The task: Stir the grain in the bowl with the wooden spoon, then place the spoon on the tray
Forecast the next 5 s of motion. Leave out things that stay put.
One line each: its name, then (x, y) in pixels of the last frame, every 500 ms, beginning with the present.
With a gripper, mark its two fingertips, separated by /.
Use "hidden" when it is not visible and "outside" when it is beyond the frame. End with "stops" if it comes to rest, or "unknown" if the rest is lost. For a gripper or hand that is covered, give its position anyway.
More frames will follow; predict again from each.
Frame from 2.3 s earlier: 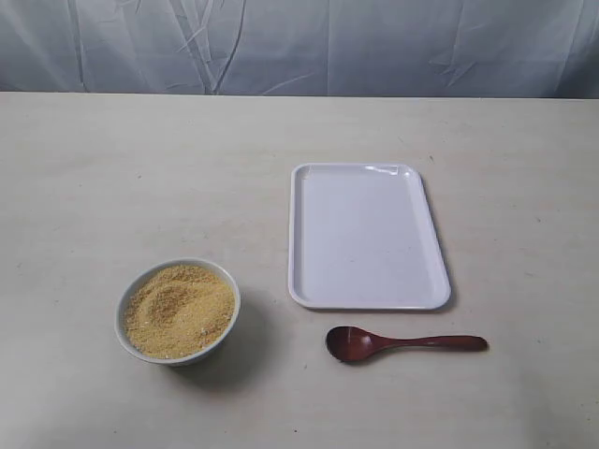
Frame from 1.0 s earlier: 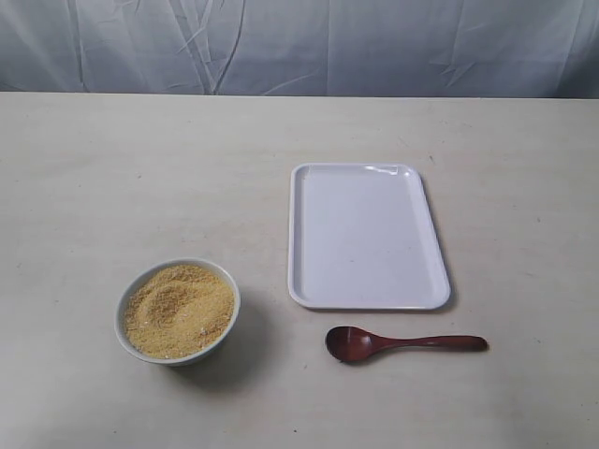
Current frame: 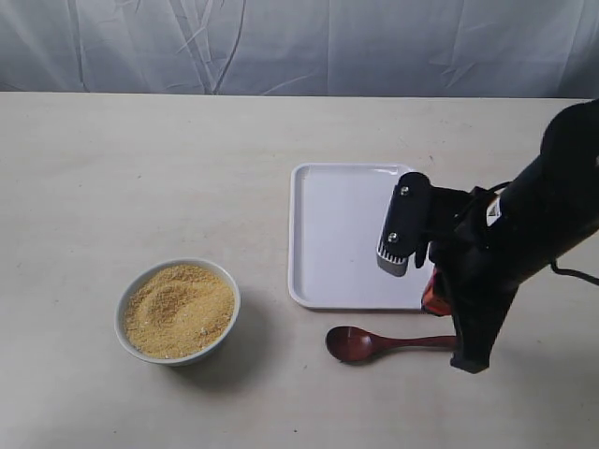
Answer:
dark red wooden spoon: (401, 344) (401, 344) (401, 342) (388, 319) (319, 237) (233, 260) (196, 294) (196, 294) (196, 294) (197, 292) (198, 290)
robot's right gripper: (429, 307)/(429, 306) (426, 342)/(425, 306) (428, 361)/(424, 325) (426, 347)/(424, 335) (333, 232)/(333, 218) (274, 255)/(270, 243) (238, 272)/(223, 231) (229, 248)/(247, 201) (237, 274)/(237, 273) (305, 248)/(305, 248) (256, 249)/(256, 249)

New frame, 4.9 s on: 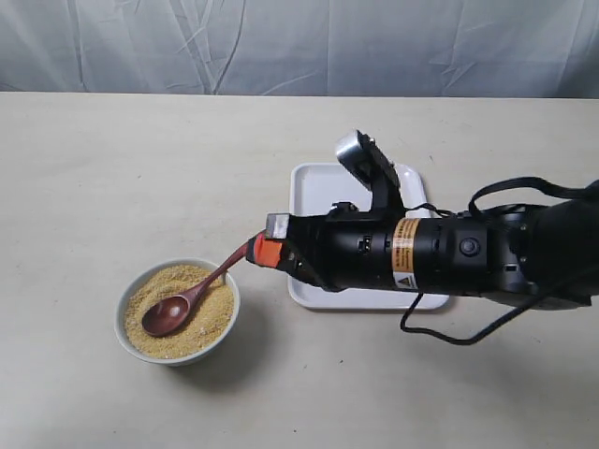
dark red wooden spoon: (198, 290) (199, 289) (199, 288) (199, 287) (200, 284) (200, 284) (199, 280) (197, 267) (219, 253) (197, 249) (174, 245)
robot's right gripper: (250, 246)/(250, 247) (280, 240)/(289, 250) (246, 232)/(265, 252) (254, 236)/(264, 247) (259, 239)/(259, 239) (241, 233)/(256, 254) (239, 232)/(242, 238) (234, 214)/(237, 219) (250, 198)/(254, 202) (160, 155)/(168, 152) (166, 212)/(174, 208)

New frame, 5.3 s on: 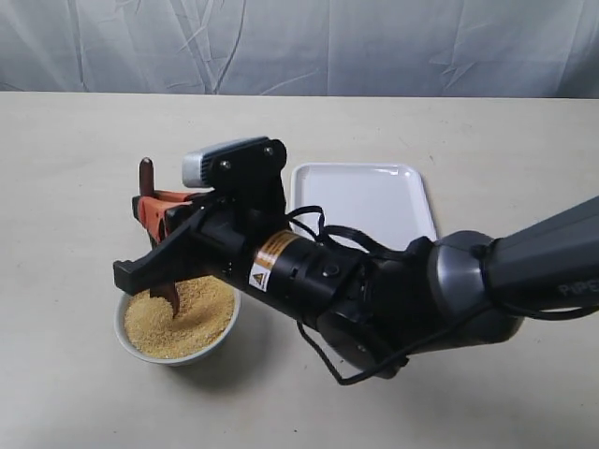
dark red wooden spoon: (161, 243) (191, 242) (175, 216) (157, 226) (162, 240) (173, 253) (187, 252) (200, 229) (228, 166) (357, 167) (365, 204)
robot's right gripper: (141, 202)/(149, 199) (178, 206)/(186, 202) (148, 177)/(157, 174) (132, 189)/(141, 185) (138, 224)/(147, 220) (155, 227)/(164, 224) (173, 206)/(181, 203) (164, 226)/(172, 223) (169, 165)/(179, 163) (374, 111)/(381, 112) (347, 158)/(352, 160)

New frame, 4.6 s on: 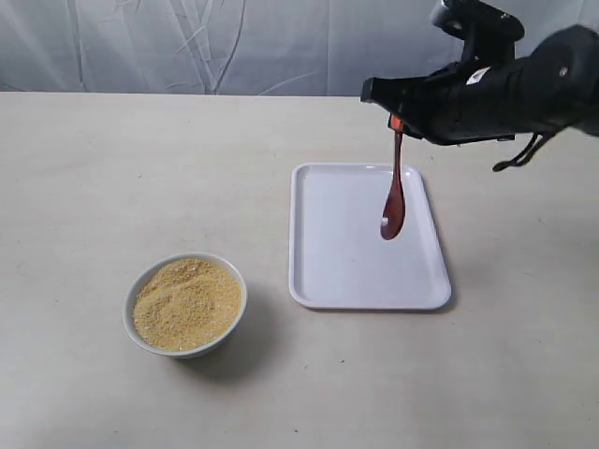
dark red wooden spoon: (396, 176) (358, 210) (360, 238) stops
robot's right gripper: (390, 122)/(397, 123) (345, 169)/(350, 171) (341, 187)/(363, 197) (400, 172)/(416, 173) (565, 190)/(565, 190) outside outside outside outside outside outside

